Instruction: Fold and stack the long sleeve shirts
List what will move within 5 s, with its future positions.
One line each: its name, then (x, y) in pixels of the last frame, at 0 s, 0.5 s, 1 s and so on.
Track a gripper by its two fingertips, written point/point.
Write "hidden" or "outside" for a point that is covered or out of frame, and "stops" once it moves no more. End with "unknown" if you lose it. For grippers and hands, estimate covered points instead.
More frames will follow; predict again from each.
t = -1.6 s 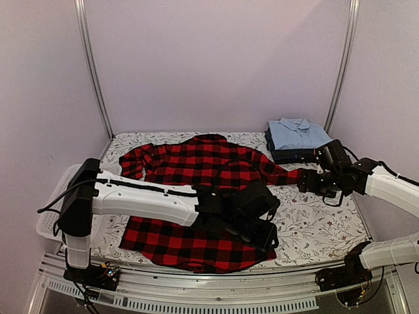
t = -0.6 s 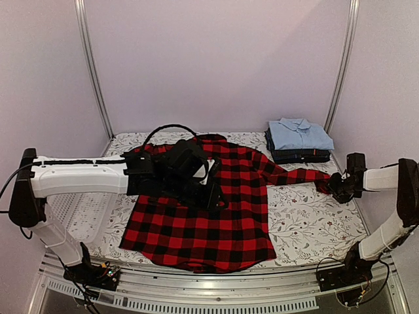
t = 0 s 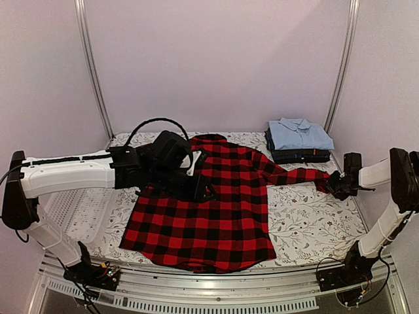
robot's left gripper: (207, 196)/(216, 196) (193, 187)/(202, 185) (184, 173)/(193, 171) (199, 185)/(209, 182) (235, 186)/(248, 187) (232, 197)/(246, 202) (232, 197)/(238, 200) (232, 182)/(233, 183) (218, 161)/(219, 161) (210, 146)/(210, 146) (202, 140)/(203, 140)
robot's right gripper: (327, 185)/(331, 189) (331, 159)/(331, 159) (258, 154)/(258, 154) (232, 180)/(249, 175) (261, 165)/(281, 165) (264, 163)/(288, 165) (267, 158)/(292, 161) (264, 159)/(288, 160) (263, 180)/(282, 180) (259, 237)/(275, 238) (261, 255)/(275, 258)

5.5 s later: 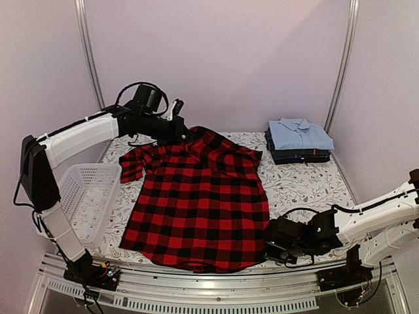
red and black plaid shirt: (196, 203) (190, 201) (183, 199) (181, 198) (181, 199) (181, 199) (181, 196) (180, 194) (180, 194) (180, 195) (181, 198)
robot's left gripper: (192, 139)/(193, 138) (170, 131)/(170, 130) (151, 128)/(151, 128) (150, 120)/(151, 119) (150, 123)/(151, 123) (149, 129)/(150, 128) (147, 113)/(147, 112) (151, 109)/(152, 109) (152, 100)/(153, 100) (157, 105)/(158, 104) (155, 124)/(156, 123)
robot's right gripper: (263, 253)/(267, 254) (228, 247)/(228, 247) (213, 251)/(213, 251) (200, 254)/(200, 254) (188, 250)/(205, 247) (214, 177)/(231, 180) (223, 167)/(233, 170) (217, 178)/(222, 179) (211, 188)/(216, 188) (210, 194)/(218, 194) (233, 149)/(242, 151)

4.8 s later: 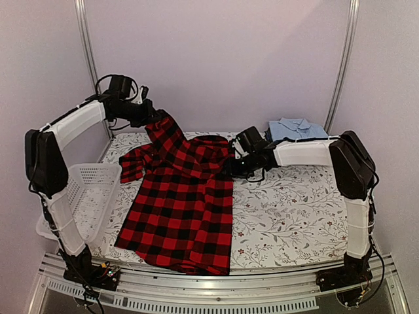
robot's left gripper: (160, 118)/(161, 118) (149, 123)/(150, 122) (148, 122)/(149, 122) (151, 130)/(152, 130) (159, 133)/(160, 133) (191, 160)/(192, 159) (215, 207)/(216, 207) (220, 225)/(221, 225) (220, 238)/(222, 238) (216, 224)/(227, 226) (199, 203)/(206, 202)
robot's right gripper: (222, 173)/(231, 174) (233, 144)/(241, 147) (232, 152)/(238, 155) (233, 147)/(234, 147) (234, 140)/(241, 146) (236, 137)/(247, 142) (233, 154)/(246, 158) (232, 160)/(246, 163) (233, 162)/(247, 165) (230, 164)/(245, 166) (222, 177)/(233, 178)

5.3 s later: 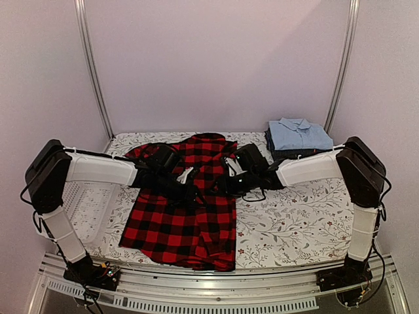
red and black plaid shirt: (185, 202) (194, 201) (204, 201) (211, 200) (211, 200) (211, 200) (211, 200) (211, 200) (212, 200) (214, 200) (217, 203)
robot's left gripper: (200, 207)/(206, 205) (209, 224)/(214, 224) (240, 218)/(244, 217) (239, 220)/(245, 218) (183, 169)/(189, 166) (141, 174)/(150, 172) (133, 179)/(143, 177) (137, 178)/(138, 178) (137, 163)/(137, 163) (145, 145)/(145, 145) (191, 168)/(193, 169)
robot's right gripper: (209, 192)/(218, 193) (213, 201)/(222, 203) (239, 192)/(247, 194) (248, 194)/(257, 196) (247, 189)/(257, 191) (241, 183)/(252, 184) (240, 182)/(251, 183) (239, 181)/(250, 182) (238, 179)/(249, 180) (240, 180)/(251, 181) (241, 177)/(253, 177)

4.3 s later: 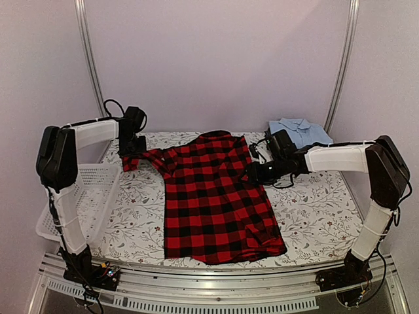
robot's left gripper: (137, 153)/(137, 153) (170, 147)/(170, 147) (187, 170)/(198, 173) (168, 183)/(178, 181) (177, 181)/(187, 178) (187, 174)/(187, 174) (204, 169)/(204, 169) (233, 185)/(236, 183) (240, 180)/(248, 174) (250, 194)/(257, 186) (247, 187)/(255, 179)
robot's right gripper: (239, 180)/(250, 181) (240, 177)/(252, 178) (240, 173)/(253, 174) (212, 181)/(226, 177) (214, 185)/(228, 180) (212, 184)/(226, 178) (208, 188)/(225, 179) (229, 185)/(249, 181) (235, 190)/(255, 187) (239, 189)/(260, 188) (237, 197)/(255, 196)

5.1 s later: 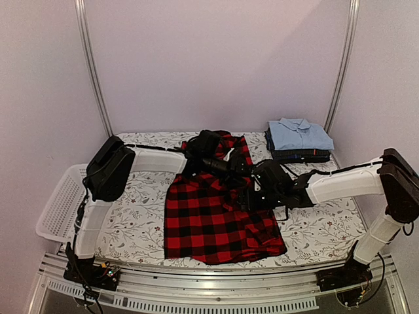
red and black plaid shirt: (219, 203) (219, 203) (219, 203) (219, 203) (219, 203) (214, 207) (208, 211) (208, 210) (209, 209) (210, 207) (214, 206)
robot's left gripper: (247, 183)/(255, 175) (233, 172)/(240, 164) (185, 177)/(194, 171) (157, 216)/(166, 212) (158, 248)/(166, 247) (159, 258)/(166, 256) (140, 248)/(148, 247) (132, 248)/(139, 246) (139, 249)/(143, 249) (148, 238)/(148, 238) (180, 234)/(180, 234)
robot's right gripper: (236, 201)/(252, 201) (231, 199)/(241, 199) (233, 173)/(234, 173) (240, 174)/(240, 174) (249, 199)/(249, 198) (238, 208)/(238, 208) (234, 212)/(234, 212) (229, 200)/(229, 200) (217, 161)/(217, 161) (217, 118)/(217, 118) (233, 116)/(234, 116)

